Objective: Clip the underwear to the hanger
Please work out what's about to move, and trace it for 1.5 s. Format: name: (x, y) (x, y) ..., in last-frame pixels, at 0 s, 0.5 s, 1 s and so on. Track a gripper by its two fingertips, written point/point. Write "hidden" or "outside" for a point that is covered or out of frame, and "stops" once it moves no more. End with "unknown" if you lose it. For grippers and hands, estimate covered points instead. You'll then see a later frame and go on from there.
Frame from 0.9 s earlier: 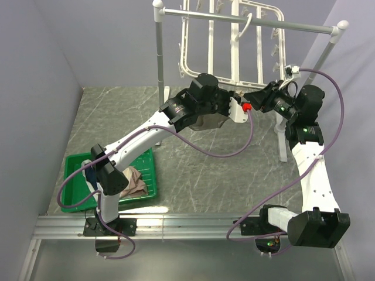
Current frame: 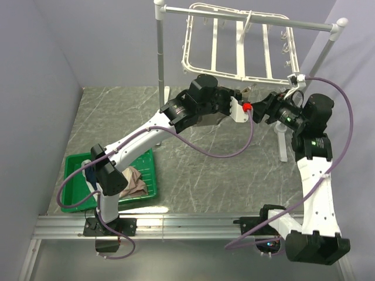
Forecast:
robot's left gripper: (239, 92)/(239, 96) (234, 93)/(233, 112) (214, 102)/(220, 129) (129, 98)/(150, 109)
robot's right gripper: (243, 106)/(255, 103) (247, 112)/(260, 108) (248, 119)/(263, 113) (249, 132)/(266, 126)

